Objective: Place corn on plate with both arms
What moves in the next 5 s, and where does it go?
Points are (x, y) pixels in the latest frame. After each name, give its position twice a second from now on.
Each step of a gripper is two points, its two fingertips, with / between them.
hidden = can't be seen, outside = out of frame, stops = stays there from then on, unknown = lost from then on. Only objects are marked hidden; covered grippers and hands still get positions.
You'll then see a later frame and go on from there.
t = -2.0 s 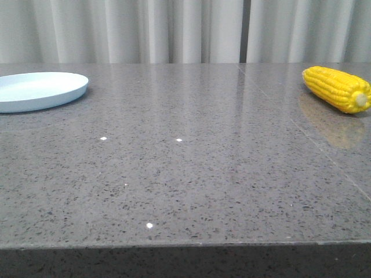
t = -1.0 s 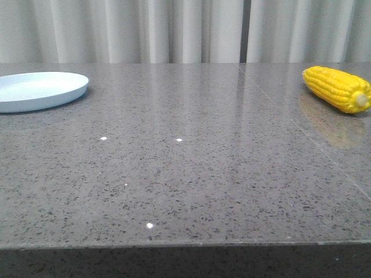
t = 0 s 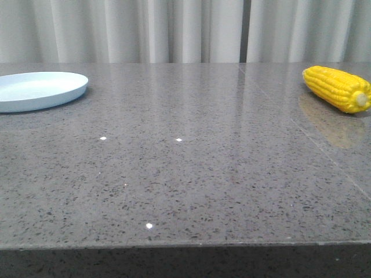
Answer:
light blue plate: (29, 92) (29, 92) (29, 92) (29, 92) (29, 92) (29, 92) (40, 88) (76, 70) (130, 90) (173, 107) (174, 108)
robot's left gripper: outside outside outside outside outside outside outside (32, 46)/(32, 46) (114, 73)/(115, 72) (115, 90)/(122, 88) (74, 6)/(100, 1)

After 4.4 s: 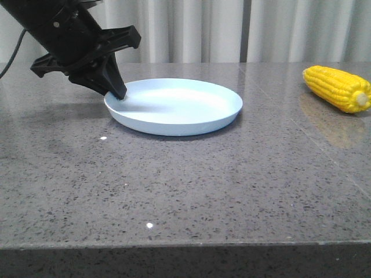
yellow corn cob: (338, 89) (338, 89) (338, 89) (338, 89) (338, 89) (338, 89) (339, 90) (347, 79) (309, 9) (253, 46) (196, 87)
robot's left gripper: (117, 89)/(119, 88) (85, 30)/(110, 24) outside outside stops
robot's right gripper: outside outside outside outside outside outside (321, 76)/(362, 79) (325, 85)/(350, 87) (274, 6)/(300, 9) (183, 47)/(210, 51) (163, 87)/(194, 92)

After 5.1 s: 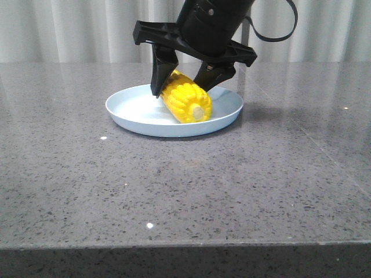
robot's right gripper: (162, 87)/(194, 92) (183, 2)/(219, 10) outside outside outside outside outside outside outside outside outside

